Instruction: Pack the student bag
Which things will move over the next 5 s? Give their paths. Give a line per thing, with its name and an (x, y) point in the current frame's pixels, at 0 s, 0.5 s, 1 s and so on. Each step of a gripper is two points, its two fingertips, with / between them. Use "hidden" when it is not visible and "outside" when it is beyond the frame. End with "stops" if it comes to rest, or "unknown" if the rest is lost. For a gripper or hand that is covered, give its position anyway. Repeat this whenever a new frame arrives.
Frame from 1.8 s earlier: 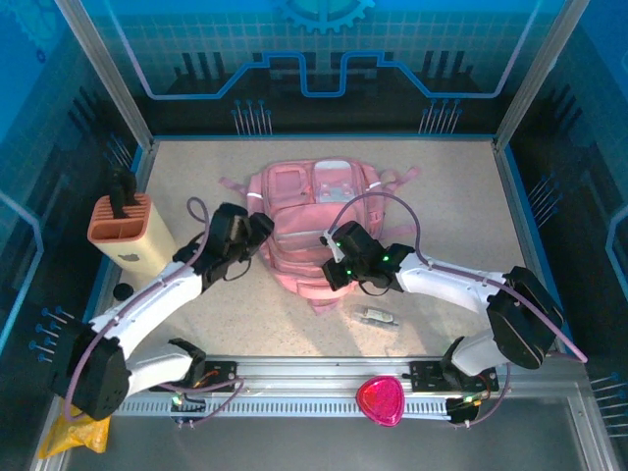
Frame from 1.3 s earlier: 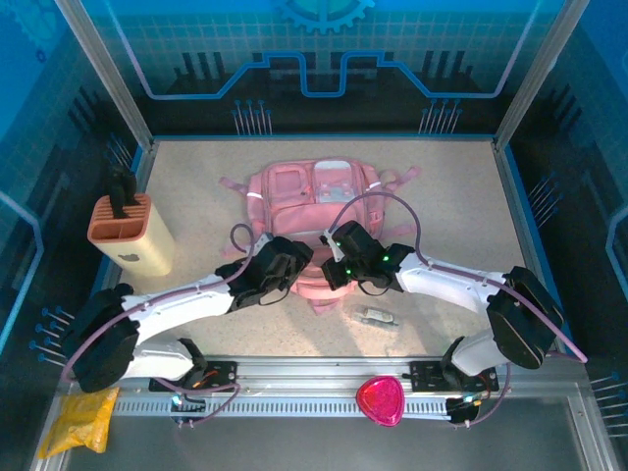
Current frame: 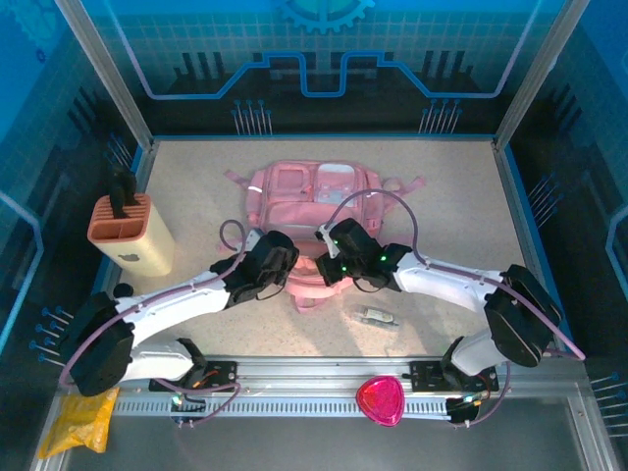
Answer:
pink backpack: (313, 225) (303, 225) stops
robot's left gripper: (292, 251)/(292, 250) (267, 247)/(267, 246) (262, 246)/(262, 246) (258, 246)/(258, 246) (253, 244)/(257, 240) (248, 256)/(268, 241) (268, 268)/(300, 255) (272, 268)/(304, 254) (274, 267)/(306, 252) (274, 255)/(302, 235) (279, 244)/(306, 227)
robot's right gripper: (322, 264)/(322, 264) (348, 258)/(348, 258) (355, 239)/(355, 239) (359, 228)/(359, 228) (355, 229)/(363, 228) (340, 226)/(360, 225) (335, 220)/(354, 221) (329, 224)/(342, 225) (325, 225)/(334, 226) (326, 225)/(326, 225) (332, 229)/(332, 229)

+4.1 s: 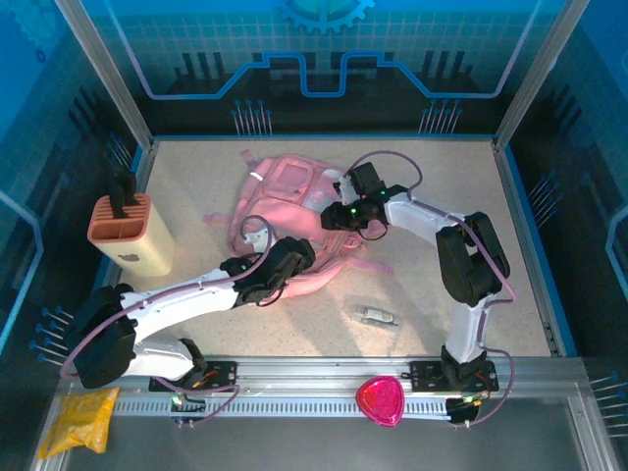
robot's left gripper: (273, 265)/(304, 249) (276, 252)/(302, 232) (279, 239)/(306, 221) (281, 251)/(313, 236) (290, 265)/(322, 249) (290, 266)/(320, 246) (293, 264)/(324, 246) (291, 264)/(313, 250) (291, 264)/(311, 254) (290, 264)/(319, 244) (293, 261)/(312, 248)

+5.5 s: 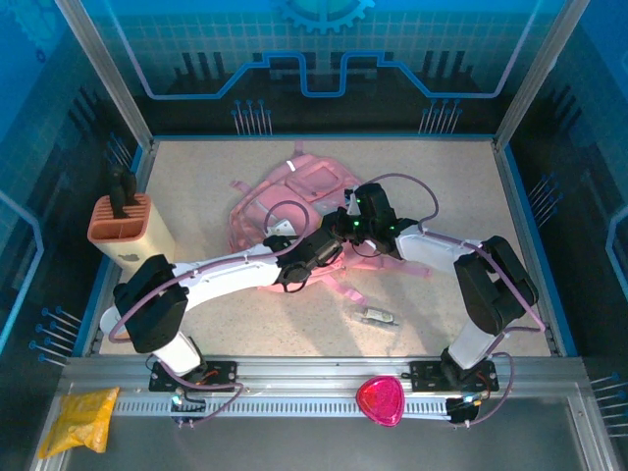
flat yellow item: (329, 226) (329, 224) (330, 223) (330, 222) (330, 221) (330, 220) (333, 212) (353, 205) (351, 233) (346, 230) (349, 219)
robot's left gripper: (293, 258)/(303, 251) (290, 257)/(307, 247) (290, 251)/(301, 247) (293, 255)/(307, 251) (293, 251)/(298, 249) (292, 249)/(293, 248) (288, 247)/(288, 247) (326, 248)/(327, 248) (333, 247)/(334, 247) (328, 247)/(328, 247) (289, 246)/(289, 246)
robot's right gripper: (320, 226)/(320, 226) (321, 225)/(321, 225) (320, 223)/(320, 223) (320, 224)/(320, 224) (319, 223)/(319, 223) (321, 220)/(321, 220) (324, 212)/(324, 212) (333, 198)/(344, 205) (331, 226)/(339, 232) (333, 229)/(334, 230) (336, 219)/(338, 219)

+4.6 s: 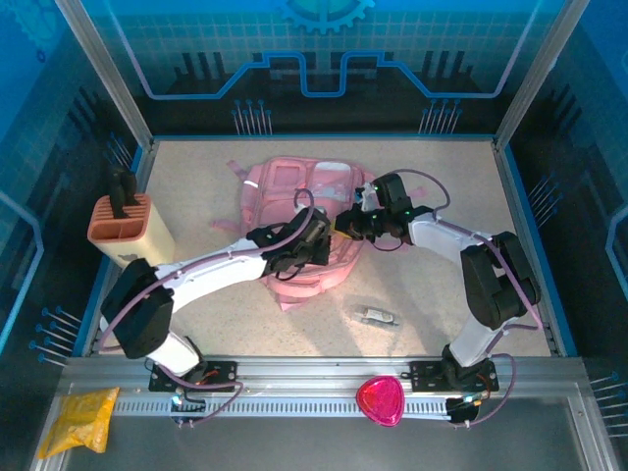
small clear plastic case: (376, 317) (376, 317) (376, 317) (376, 317) (376, 317) (376, 317) (376, 317) (376, 317) (367, 317) (355, 317) (351, 317)
flat yellow item: (344, 230) (350, 217) (360, 232) (358, 233) hidden hidden hidden hidden hidden hidden hidden
robot's left gripper: (322, 247)/(322, 247) (288, 247)/(289, 247) (311, 251)/(312, 251) (327, 252)/(327, 252) (311, 257)/(312, 257) (282, 246)/(283, 246) (268, 253)/(290, 251) (279, 287)/(309, 284) (275, 294)/(306, 288) (256, 292)/(288, 282) (250, 294)/(282, 283)
robot's right gripper: (333, 228)/(334, 229) (336, 214)/(342, 218) (343, 225)/(355, 236) (344, 229)/(351, 236) (351, 221)/(351, 221) (351, 216)/(351, 216) (356, 213)/(375, 217) (367, 287)/(401, 284) (373, 326)/(408, 325) (342, 337)/(368, 331) (343, 334)/(372, 318)

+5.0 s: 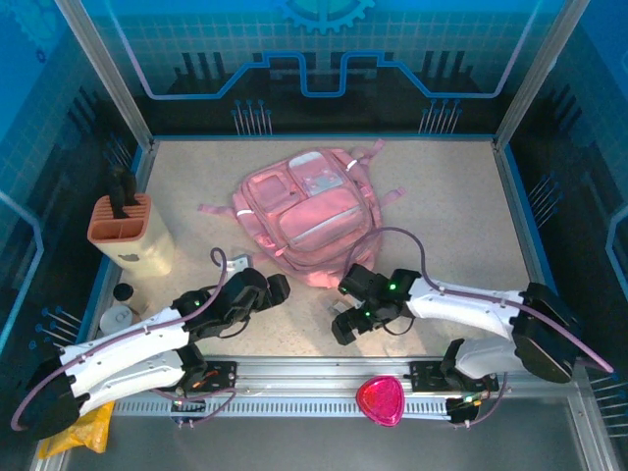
pink backpack: (310, 216) (310, 216) (310, 216) (310, 216) (310, 216) (310, 216) (310, 216) (310, 216) (311, 218) (323, 225) (327, 227)
small clear plastic case: (351, 317) (351, 318) (351, 318) (349, 312) (357, 295) (369, 272) (369, 269) (369, 267) (368, 245) (370, 229) (366, 232)
robot's left gripper: (250, 294)/(282, 283) (251, 292)/(282, 281) (252, 292)/(283, 281) (251, 290)/(283, 279) (263, 244)/(299, 248) (290, 233)/(320, 250) (297, 225)/(323, 241) (299, 221)/(316, 229) (314, 222)/(315, 223) (342, 234)/(343, 233) (347, 232)/(348, 231)
robot's right gripper: (343, 334)/(372, 318) (348, 334)/(366, 318) (348, 334)/(361, 322) (348, 331)/(358, 322) (360, 314)/(371, 306) (372, 296)/(384, 293) (371, 295)/(382, 293) (371, 295)/(382, 292) (367, 274)/(378, 273) (367, 248)/(378, 248) (359, 245)/(375, 247)

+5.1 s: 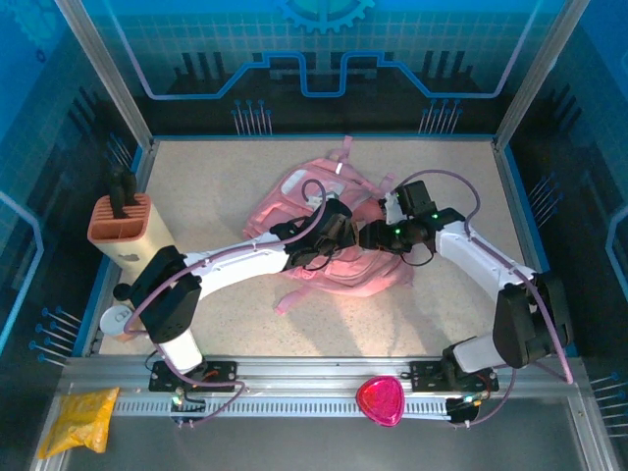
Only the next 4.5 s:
robot's left gripper: (347, 231)/(349, 231) (346, 230)/(348, 230) (348, 231)/(349, 230) (347, 231)/(349, 230) (336, 243)/(353, 238) (316, 253)/(333, 243) (320, 251)/(334, 241) (310, 257)/(323, 245) stops
robot's right gripper: (360, 242)/(373, 245) (352, 241)/(360, 244) (361, 245)/(365, 246) (348, 245)/(350, 246) (369, 245)/(378, 246) (352, 276)/(369, 273) (344, 280)/(363, 277) (328, 273)/(346, 273) (332, 272)/(344, 273) (338, 272)/(338, 272)

